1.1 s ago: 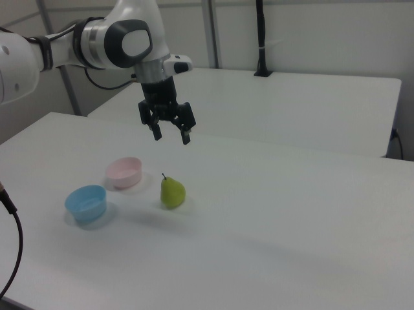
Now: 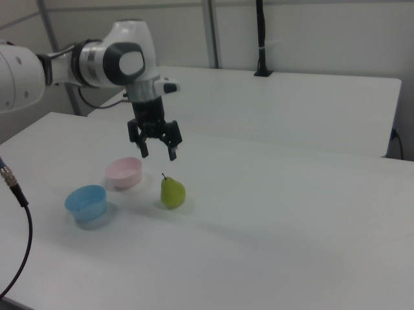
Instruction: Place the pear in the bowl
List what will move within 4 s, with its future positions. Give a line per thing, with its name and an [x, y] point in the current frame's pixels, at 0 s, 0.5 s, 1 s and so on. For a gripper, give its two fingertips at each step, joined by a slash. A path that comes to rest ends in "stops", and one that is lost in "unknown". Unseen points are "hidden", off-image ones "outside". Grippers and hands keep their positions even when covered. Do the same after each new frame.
green pear: [173, 193] [173, 193] [172, 189] [171, 169] [145, 154] [129, 154] [128, 165] stops
gripper: [174, 158]/[148, 156] [178, 183]/[152, 182] [179, 194]/[161, 194] [182, 182]/[165, 183] [153, 151]/[137, 149] [127, 161]/[113, 161] [134, 166]/[111, 165] [153, 132]/[130, 128] [165, 127]/[139, 118]

